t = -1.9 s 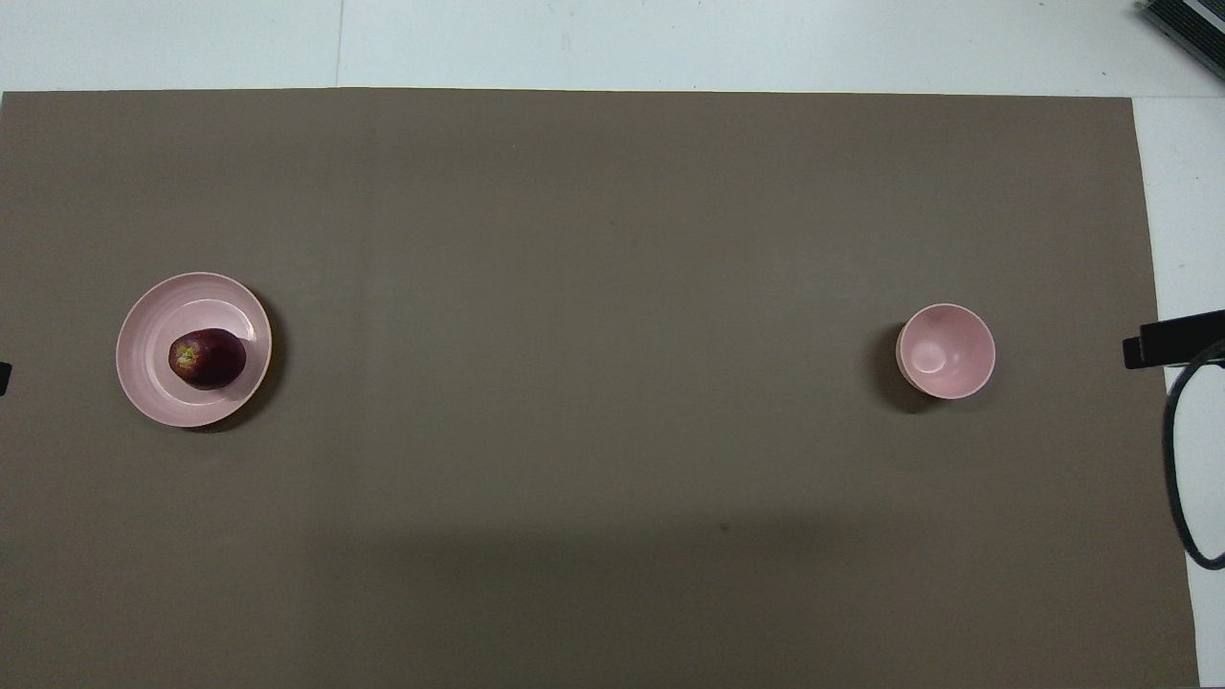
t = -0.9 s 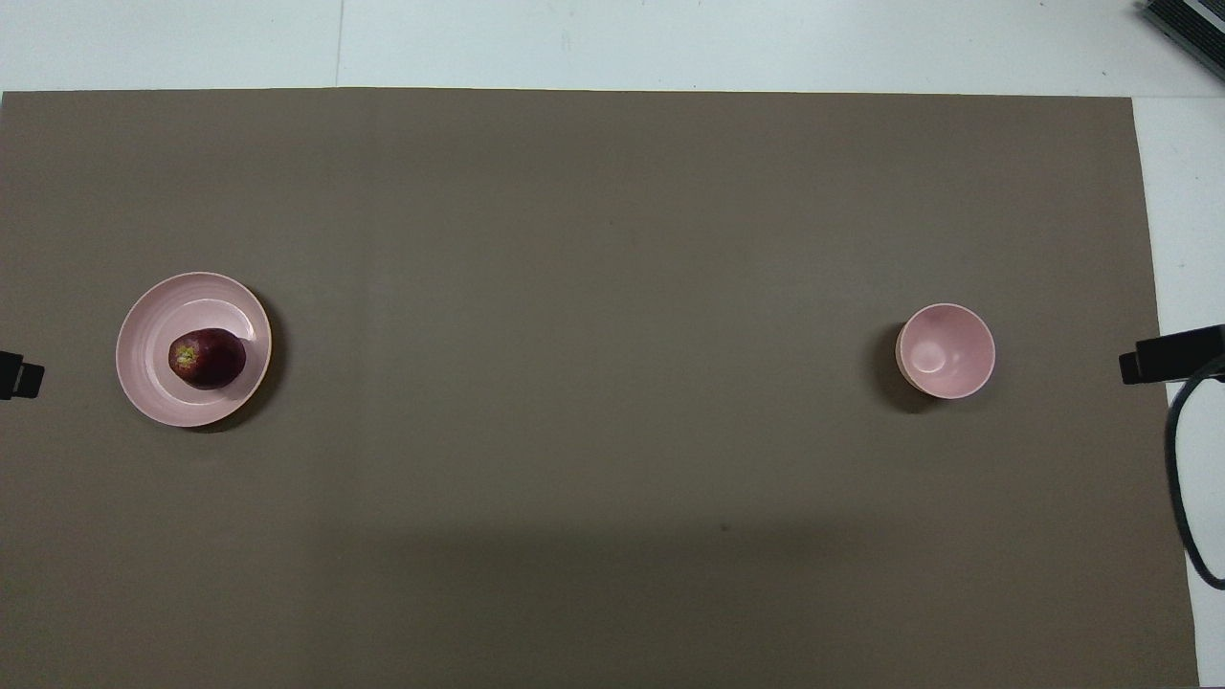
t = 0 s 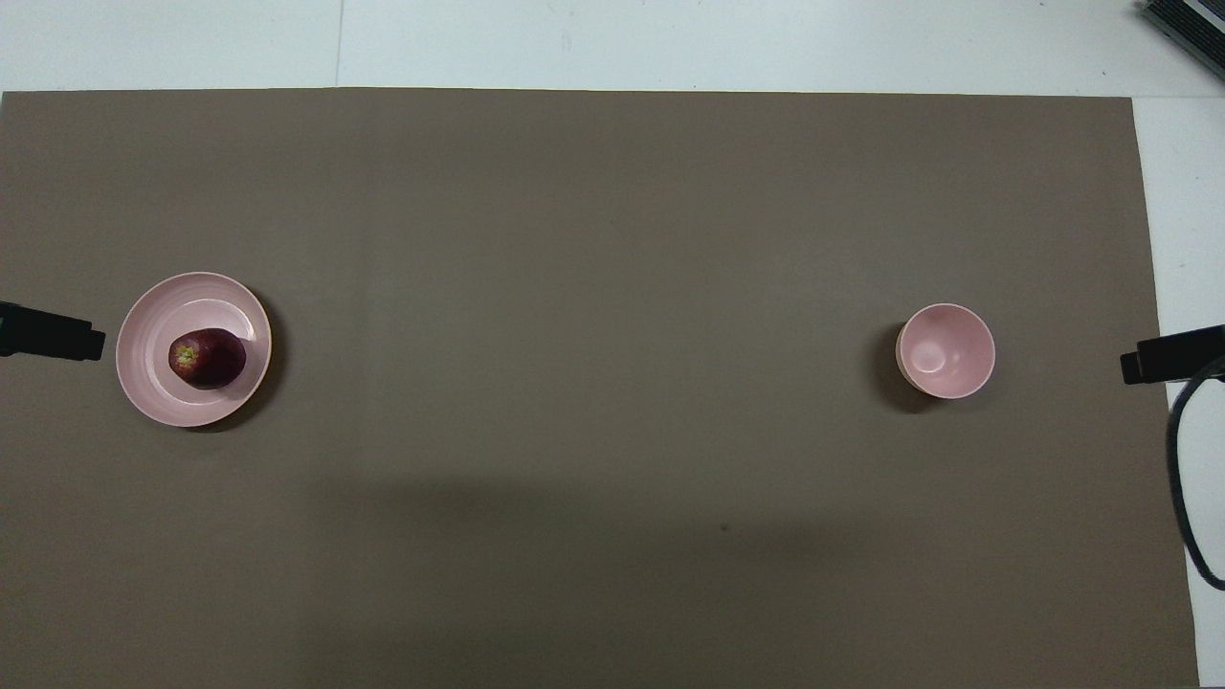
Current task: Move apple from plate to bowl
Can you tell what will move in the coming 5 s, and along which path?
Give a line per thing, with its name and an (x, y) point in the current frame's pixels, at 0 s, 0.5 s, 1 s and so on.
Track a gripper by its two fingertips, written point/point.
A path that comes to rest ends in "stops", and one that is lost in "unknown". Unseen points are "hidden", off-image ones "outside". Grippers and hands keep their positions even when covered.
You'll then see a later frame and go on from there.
dark red apple: (207, 358) (207, 358) (207, 358) (207, 358) (206, 358) (195, 351) (187, 347) (253, 359) (380, 350) (483, 352) (553, 330)
robot's left gripper: (139, 333)/(36, 321) (191, 330)/(105, 316) (210, 339)/(136, 328) (228, 356)/(160, 347) (224, 357)/(171, 351) (209, 345)/(161, 340) (189, 352)/(137, 345) (256, 348)/(216, 353) (423, 328)/(387, 340) (516, 330)/(482, 349) (586, 285)/(553, 309)
robot's right gripper: outside/(1132, 370) outside/(1132, 370) outside/(1132, 370) outside/(1132, 370) outside/(1132, 370) outside/(1132, 370) outside/(1132, 371) outside/(1137, 406) (1129, 384)/(1030, 361) (934, 352)/(866, 285) (777, 334)/(739, 237)

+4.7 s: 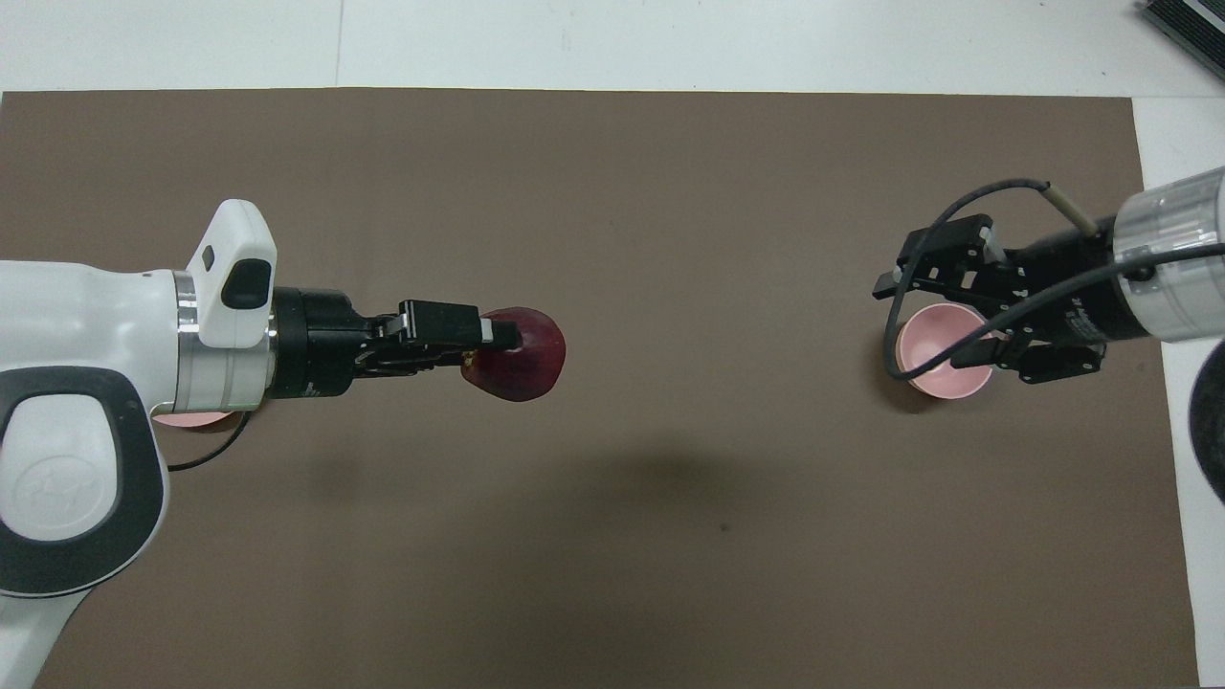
dark red apple: (513, 354) (582, 315) (637, 301) (641, 303) (644, 305) (645, 306) (648, 308) (740, 317) (892, 334) (968, 353) (969, 354)
robot's left gripper: (539, 309)/(507, 331) (616, 278)/(581, 304) (628, 280)/(593, 306) (634, 282)/(598, 309) (637, 284)/(601, 311) (635, 284)/(600, 312) (635, 278)/(585, 317) (571, 265)/(522, 302) (411, 341)/(333, 344) (174, 339)/(70, 327) (112, 334)/outside
robot's right gripper: (872, 342)/(819, 258) (727, 345)/(693, 243) (708, 360)/(677, 256) (672, 353)/(643, 248) (665, 357)/(635, 253) (657, 349)/(633, 263) (660, 349)/(634, 264) (759, 351)/(723, 276) (921, 342)/(863, 299) (997, 350)/(937, 334) (998, 347)/(940, 335)

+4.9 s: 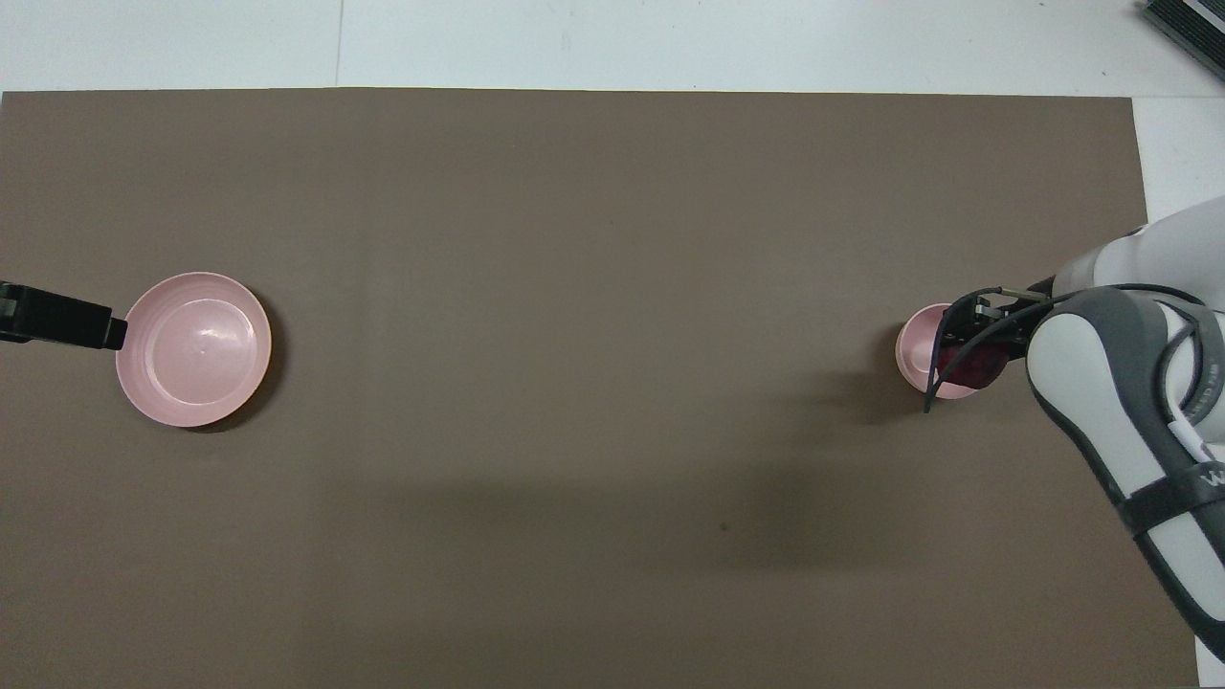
dark red apple: (972, 356) (960, 348) (954, 349) stops
robot's right gripper: (1000, 352)/(942, 339) (988, 342)/(932, 330) (980, 343)/(925, 331) (976, 346)/(921, 334) (973, 348)/(919, 336) (983, 344)/(917, 330) (1019, 325)/(947, 312) (1078, 323)/(990, 310) (1195, 348)/(1088, 331) outside/(1136, 371) outside/(1151, 378)

